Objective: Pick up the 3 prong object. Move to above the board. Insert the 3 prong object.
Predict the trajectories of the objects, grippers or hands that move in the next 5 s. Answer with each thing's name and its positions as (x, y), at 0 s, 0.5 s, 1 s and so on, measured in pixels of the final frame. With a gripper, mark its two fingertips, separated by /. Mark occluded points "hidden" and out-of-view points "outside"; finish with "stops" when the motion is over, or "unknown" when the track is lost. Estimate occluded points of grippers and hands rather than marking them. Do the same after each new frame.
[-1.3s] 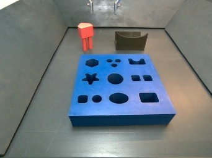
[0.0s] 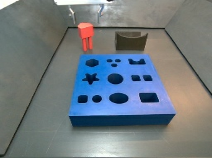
red three-prong peg: (86, 36) (87, 36) (88, 35) (86, 35) (83, 31) (77, 23) (71, 9) (70, 3) (76, 0) (85, 0) (94, 0)
gripper: (98, 23)/(78, 24) (94, 32)/(82, 32) (93, 31)/(84, 31) (91, 31)/(82, 32) (90, 30)/(80, 30) (82, 18)/(72, 19) (77, 3)/(65, 4) outside outside outside outside

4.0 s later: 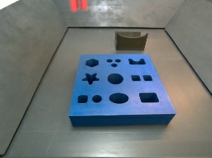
red three-prong peg: (76, 0) (85, 0) (94, 0) (103, 1) (111, 7) (114, 18) (113, 30) (112, 38) (113, 41) (113, 44) (113, 46)
gripper: outside outside outside outside outside (124, 11)/(108, 10) (123, 25)/(109, 23) (120, 36)/(110, 32) (117, 41)/(110, 36) (116, 44)/(113, 38) (115, 43)/(114, 37)

